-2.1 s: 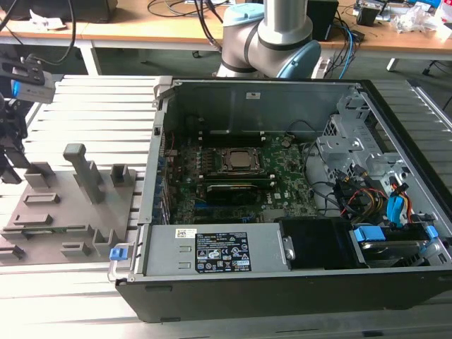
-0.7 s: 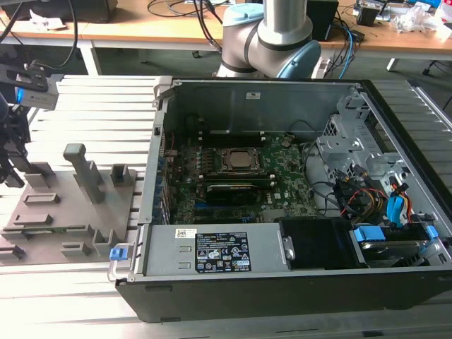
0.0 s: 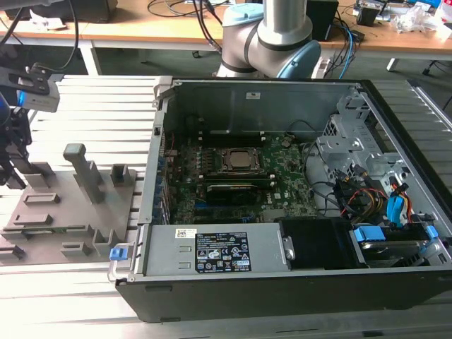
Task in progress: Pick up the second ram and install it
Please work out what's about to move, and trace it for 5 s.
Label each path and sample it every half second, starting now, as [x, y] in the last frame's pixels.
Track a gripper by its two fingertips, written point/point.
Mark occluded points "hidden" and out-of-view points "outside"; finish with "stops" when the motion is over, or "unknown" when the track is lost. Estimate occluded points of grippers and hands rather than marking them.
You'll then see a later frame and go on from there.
black two-finger gripper: [23, 188]/[32, 172] [24, 190]/[34, 174] [25, 194]/[34, 178] [25, 198]/[34, 182] [25, 200]/[34, 184] [25, 202]/[35, 185] [26, 203]/[35, 187] [27, 204]/[36, 188] [28, 205]/[37, 189] stops

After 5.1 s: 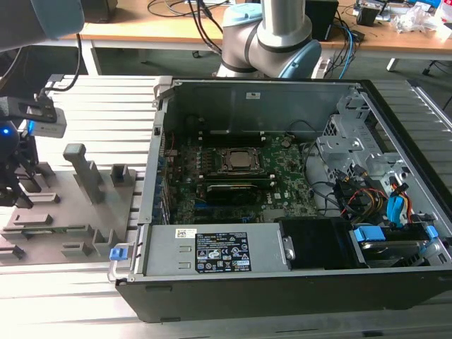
black two-finger gripper: [30, 208]/[40, 191] [31, 209]/[40, 192] [32, 210]/[41, 193] [33, 210]/[42, 194] [34, 211]/[42, 195] [34, 218]/[42, 202] [37, 226]/[45, 210] [43, 231]/[51, 216] [45, 234]/[52, 219] [47, 235]/[53, 222] [48, 237]/[53, 225]

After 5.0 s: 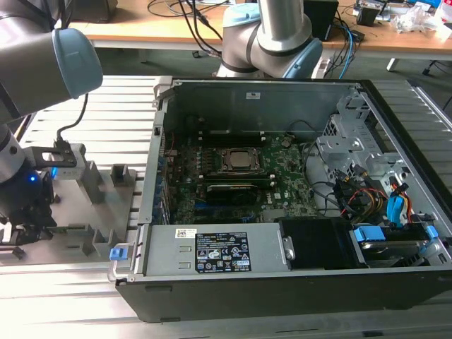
green RAM stick: [45, 231] [45, 232] [45, 232] [45, 232] [44, 231] [43, 229] [42, 228] [41, 227] [40, 226] stops
black two-finger gripper: [48, 237]/[53, 225] [49, 233]/[51, 230] [49, 233]/[51, 230] [49, 233]/[51, 230] [48, 232]/[50, 228] [48, 231]/[49, 227] [47, 230]/[48, 226] [46, 229]/[47, 225] [44, 227]/[46, 224] [43, 225]/[45, 222] [42, 224]/[43, 221]

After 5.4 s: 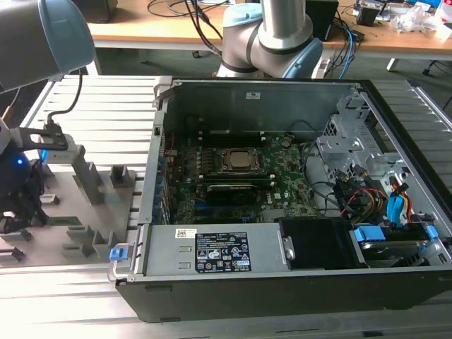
green RAM stick: [37, 222] [36, 220] [34, 218] [32, 216] [30, 214] [29, 211] [27, 208] [25, 205] [22, 202] [20, 200] [18, 197]
black two-finger gripper: [41, 222]/[42, 220] [39, 221]/[41, 218] [38, 219]/[39, 216] [36, 217]/[37, 214] [35, 215]/[36, 212] [32, 212]/[34, 209] [30, 209]/[31, 206] [27, 206]/[29, 203] [25, 203]/[27, 200] [23, 200]/[24, 197] [21, 198]/[22, 195]

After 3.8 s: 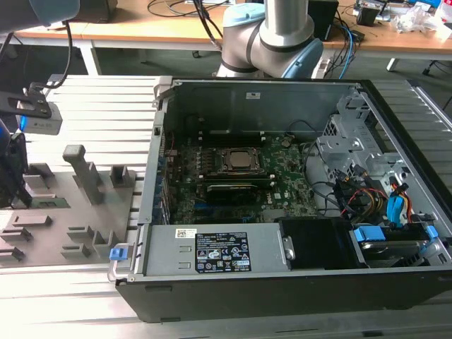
green RAM stick: [23, 203] [21, 201] [19, 198] [17, 195] [14, 192] [11, 189] [9, 185] [6, 181] [4, 177] [2, 173] [1, 168]
black two-finger gripper: [26, 204]/[28, 201] [24, 201]/[25, 199] [22, 199]/[23, 196] [19, 196]/[21, 193] [17, 193]/[18, 190] [14, 189]/[15, 186] [11, 186]/[12, 183] [8, 182]/[9, 179] [5, 177]/[6, 175] [1, 173]/[3, 170] outside

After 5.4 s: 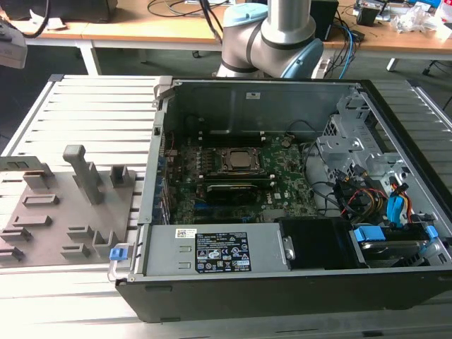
green RAM stick: [0, 164] [0, 159] [0, 154] [0, 150] [0, 144] [0, 134] [0, 119] [0, 117] [10, 117] [26, 117] [42, 117]
black two-finger gripper: outside outside outside outside outside outside outside outside outside [25, 119]/[27, 115] [41, 119]/[44, 115]

